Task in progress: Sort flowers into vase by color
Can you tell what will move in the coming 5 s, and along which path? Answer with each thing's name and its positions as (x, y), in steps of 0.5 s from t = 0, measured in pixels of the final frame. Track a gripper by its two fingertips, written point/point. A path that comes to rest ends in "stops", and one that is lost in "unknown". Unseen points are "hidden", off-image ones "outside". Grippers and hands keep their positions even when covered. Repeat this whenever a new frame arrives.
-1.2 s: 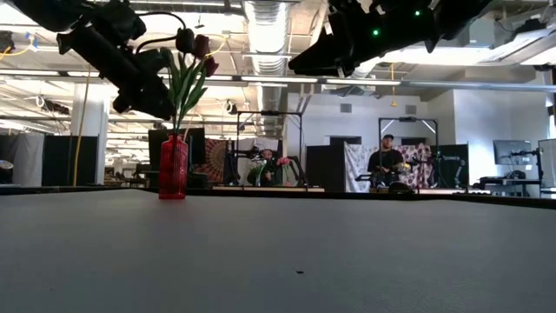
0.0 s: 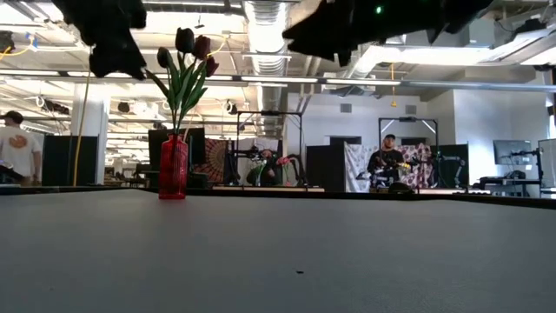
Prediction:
robot's left gripper: (143, 80)/(145, 70) (159, 34)/(154, 20) (163, 41)/(153, 29) (155, 40)/(146, 30) (159, 32)/(148, 19) (154, 57)/(145, 45) (139, 55)/(130, 43) (140, 60)/(131, 48) (143, 81)/(133, 70) stops
robot's right gripper: (281, 37)/(287, 50) outside/(278, 4) (279, 5)/(281, 25) (291, 54)/(291, 66) (345, 47)/(342, 56) (384, 60)/(384, 60) (404, 90)/(403, 91) (408, 108)/(408, 108) (409, 121)/(409, 121) stops

